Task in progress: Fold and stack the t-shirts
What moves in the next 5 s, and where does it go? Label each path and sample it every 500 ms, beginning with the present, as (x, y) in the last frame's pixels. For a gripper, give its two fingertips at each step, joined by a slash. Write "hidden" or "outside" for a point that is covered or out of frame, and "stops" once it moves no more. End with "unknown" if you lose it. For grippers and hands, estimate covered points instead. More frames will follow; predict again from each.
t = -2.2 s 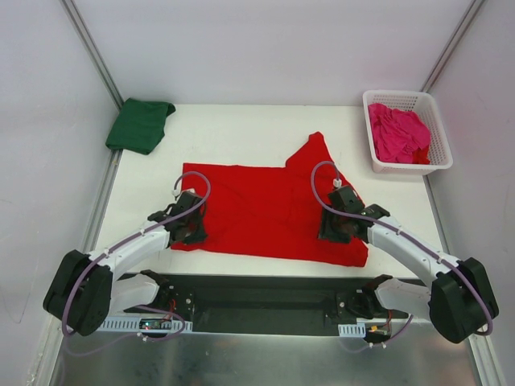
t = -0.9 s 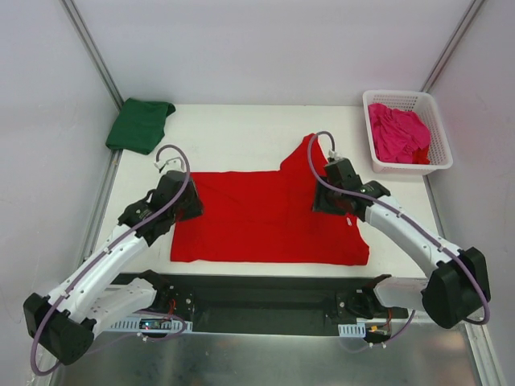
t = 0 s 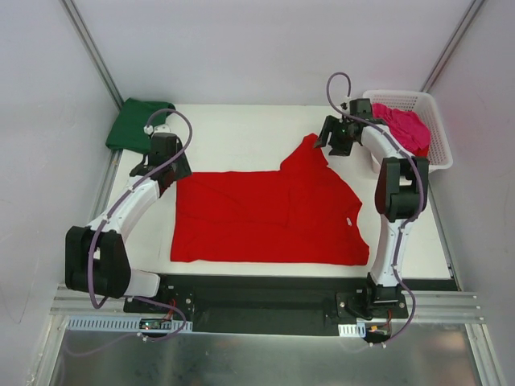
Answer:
robot's right gripper: (315, 147)/(330, 153) (309, 138)/(322, 143) (307, 135)/(321, 142) (308, 131)/(321, 138) (307, 132)/(320, 140) (312, 137)/(315, 139) stops

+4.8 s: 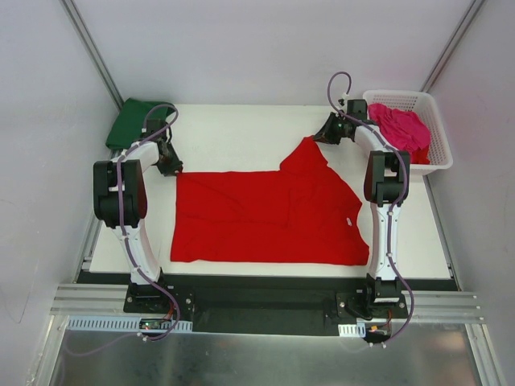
robot's left gripper: (177, 173)/(181, 171) (179, 172)/(179, 172) (179, 172)/(180, 172) (179, 170)/(179, 170) (176, 180)/(177, 179) (176, 184)/(177, 184) stops
robot's right gripper: (314, 139)/(314, 139) (314, 139)/(314, 139) (315, 141)/(315, 141) (320, 128)/(320, 128) (328, 140)/(328, 140) (332, 164)/(332, 164) (319, 208)/(335, 213) (322, 194)/(338, 199) (327, 206)/(339, 209) stops

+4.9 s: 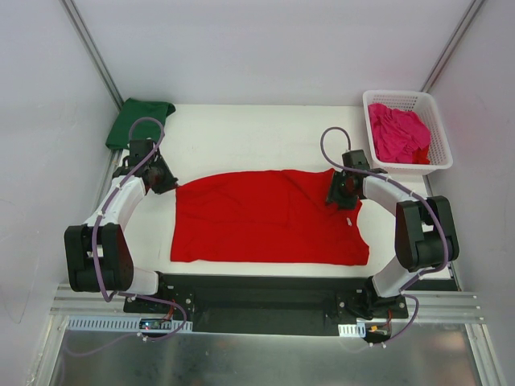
red t-shirt: (270, 217) (270, 217) (270, 217) (270, 217) (270, 218) (270, 219) (270, 220) (270, 221) (270, 224) (270, 229) (270, 231)
robot's left gripper: (177, 184)/(178, 184) (177, 184)/(178, 184) (177, 184)/(178, 184) (177, 184)/(177, 184) (177, 184)/(177, 184) (176, 184)/(177, 183) (168, 185)/(168, 185) (166, 186)/(166, 186) (164, 189)/(164, 189) (166, 197)/(166, 197) (168, 200)/(168, 200)
robot's right gripper: (327, 204)/(338, 207) (326, 202)/(335, 205) (325, 202)/(333, 205) (326, 204)/(329, 205) (327, 204)/(327, 204) (333, 193)/(333, 193) (350, 183)/(350, 183) (362, 180)/(362, 180) (366, 186)/(366, 186) (368, 203)/(368, 203) (369, 209)/(369, 209)

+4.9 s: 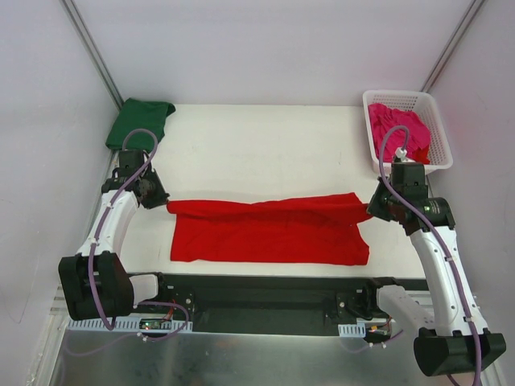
robot's left gripper: (167, 200)/(168, 200) (168, 204)/(169, 204) (168, 207)/(169, 207) (168, 209)/(168, 209) (167, 210)/(168, 210) (152, 217)/(178, 207) (155, 210)/(181, 199) (190, 202)/(214, 195) (247, 202)/(271, 205) (295, 197)/(313, 203) (317, 218)/(331, 230)
robot's right gripper: (370, 208)/(370, 208) (368, 215)/(368, 215) (368, 224)/(368, 224) (369, 228)/(369, 228) (369, 233)/(369, 233) (359, 233)/(375, 239) (359, 233)/(369, 237) (349, 231)/(359, 235) (351, 228)/(364, 234) (364, 229)/(379, 236) (366, 231)/(381, 238)

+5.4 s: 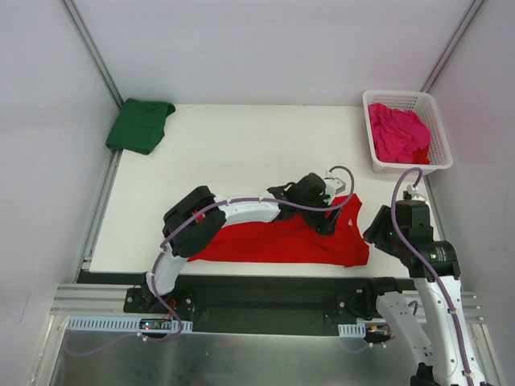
robot's left gripper: (322, 221)/(335, 233) (331, 222)/(343, 233) (330, 226)/(339, 236) (332, 231)/(340, 239) (337, 234)/(338, 234) (338, 227)/(339, 227) (325, 225)/(326, 226) (317, 219)/(317, 219) (312, 221)/(312, 221) (311, 221)/(311, 221) (309, 226)/(310, 226)
robot's right gripper: (366, 234)/(381, 241) (366, 235)/(382, 243) (366, 235)/(382, 243) (366, 235)/(382, 243) (366, 235)/(382, 243) (366, 235)/(382, 243) (358, 234)/(379, 244) (352, 235)/(372, 246) (345, 240)/(360, 250) (342, 235)/(356, 245) (342, 233)/(356, 243)

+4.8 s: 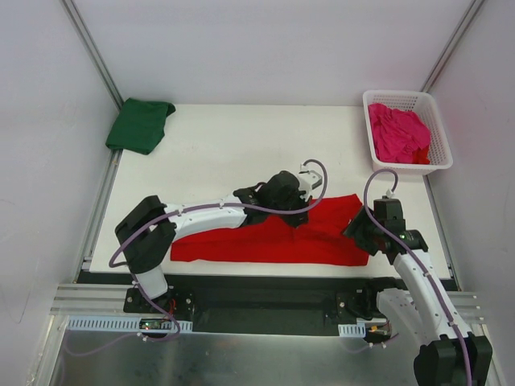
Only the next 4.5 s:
robot's left gripper: (309, 220)/(309, 221) (313, 238)/(314, 238) (308, 258)/(309, 258) (304, 263)/(304, 264) (303, 263)/(303, 264) (302, 263)/(302, 263) (302, 263)/(302, 263) (302, 263)/(302, 263) (301, 262)/(301, 262) (301, 259)/(302, 259)
robot's right gripper: (342, 233)/(356, 243) (342, 233)/(356, 243) (342, 233)/(356, 243) (335, 233)/(349, 242) (322, 234)/(336, 240) (320, 233)/(332, 238) (320, 240)/(331, 244) (319, 241)/(327, 244) (323, 243)/(323, 243) (328, 242)/(328, 242)

